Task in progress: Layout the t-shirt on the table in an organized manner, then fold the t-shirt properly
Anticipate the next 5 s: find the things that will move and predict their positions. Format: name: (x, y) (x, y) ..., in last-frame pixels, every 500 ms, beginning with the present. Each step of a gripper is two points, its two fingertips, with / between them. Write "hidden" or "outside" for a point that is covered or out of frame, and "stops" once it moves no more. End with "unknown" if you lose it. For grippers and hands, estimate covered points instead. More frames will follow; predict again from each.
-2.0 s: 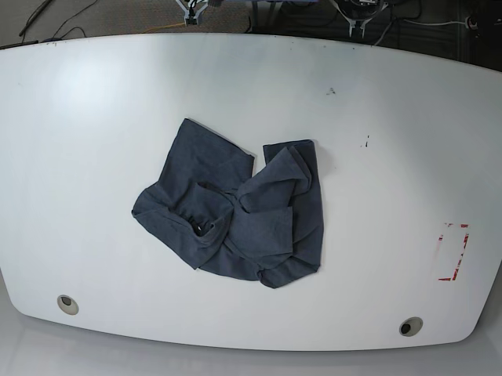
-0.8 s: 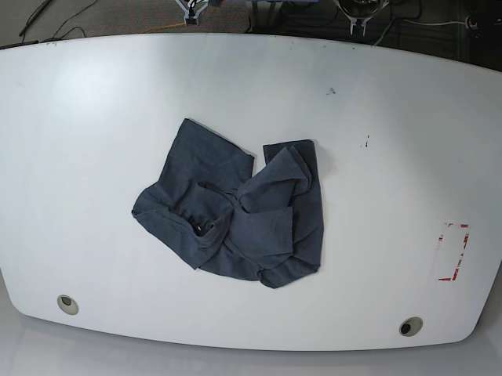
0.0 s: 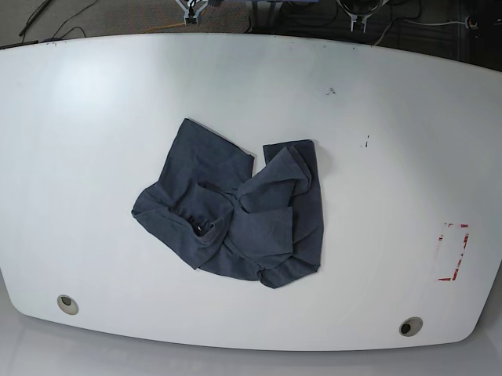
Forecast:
robot's left gripper: (359, 12)/(353, 12) (359, 15)/(353, 14) (364, 16)/(359, 15) (360, 16)/(355, 15) (360, 15)/(354, 14) outside (359, 5)/(337, 2) outside outside outside outside
robot's right gripper: outside outside outside (205, 3)/(205, 3) (205, 4)/(204, 4) outside outside outside outside outside outside

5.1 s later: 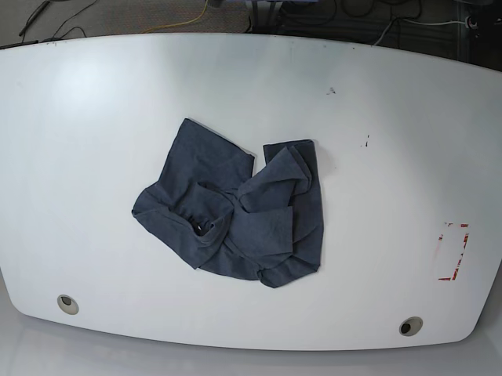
robot's left gripper: outside (415, 5)/(387, 3) (441, 25)/(411, 23) (450, 53)/(420, 51) (457, 78)/(426, 76) (456, 102)/(425, 99) (440, 123)/(409, 118) (431, 145)/(399, 141) (426, 155)/(395, 154) (420, 156)/(390, 154) (422, 156)/(391, 155)
robot's right gripper: outside outside (180, 4)/(164, 6) (178, 16)/(161, 18) (178, 34)/(160, 35) (177, 56)/(159, 58) (175, 81)/(157, 82) (174, 115)/(157, 114) (166, 148)/(150, 145) (143, 160)/(132, 153) (162, 146)/(153, 138)

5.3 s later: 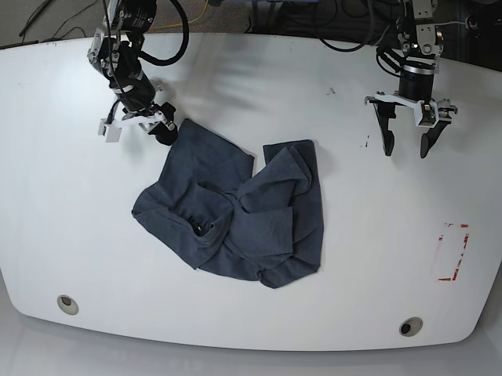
robot's right gripper: (169, 144)/(161, 136) (184, 145)/(176, 138) (183, 138)/(175, 130) (180, 142)/(171, 135) (176, 143)/(167, 135) (174, 138)/(166, 131) (198, 141)/(189, 134) (197, 142)/(189, 135) (187, 149)/(184, 147) (186, 150)/(185, 150) (182, 157)/(181, 157)

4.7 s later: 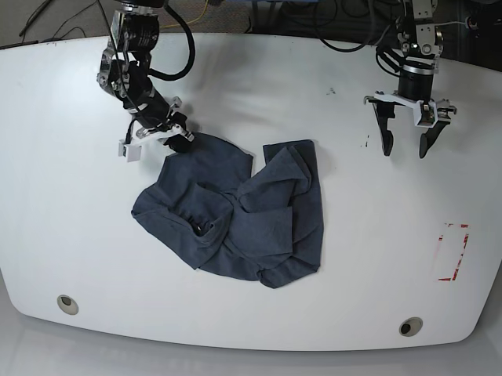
dark blue t-shirt: (234, 210) (234, 211) (239, 217) (238, 221) (212, 215) (192, 211) stops
robot's left gripper: (421, 157)/(391, 155) (421, 162)/(391, 160) (420, 157)/(390, 155) (419, 164)/(390, 162) (419, 183)/(390, 181) (357, 183)/(329, 169) (289, 175)/(264, 154) (273, 173)/(245, 150) (280, 171)/(250, 152) (269, 175)/(240, 160) (263, 176)/(234, 164)
robot's right gripper: (185, 151)/(185, 151) (181, 159)/(181, 159) (158, 185)/(157, 185) (129, 230)/(128, 230) (103, 274)/(103, 274) (88, 308)/(87, 308) (105, 317)/(104, 317) (113, 312)/(112, 312) (115, 312)/(114, 312) (115, 309)/(114, 309) (118, 300)/(117, 300)

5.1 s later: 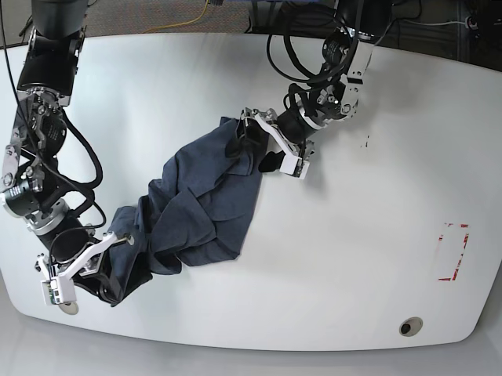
robot's left gripper: (262, 174)/(233, 162) (260, 173)/(238, 164) (257, 172)/(241, 165) (259, 165)/(235, 155) (257, 160)/(233, 149) (238, 152)/(215, 139) (238, 154)/(215, 140) (231, 160)/(222, 155) (231, 158)/(223, 153) (228, 159)/(227, 158) (268, 197)/(266, 196)
robot's right gripper: (116, 301)/(116, 301) (108, 303)/(107, 303) (108, 303)/(107, 303) (112, 303)/(111, 303) (112, 303)/(111, 303) (112, 303)/(111, 303) (113, 301)/(112, 301) (117, 297)/(117, 297) (117, 297)/(117, 297) (117, 297)/(117, 297) (88, 296)/(87, 296)

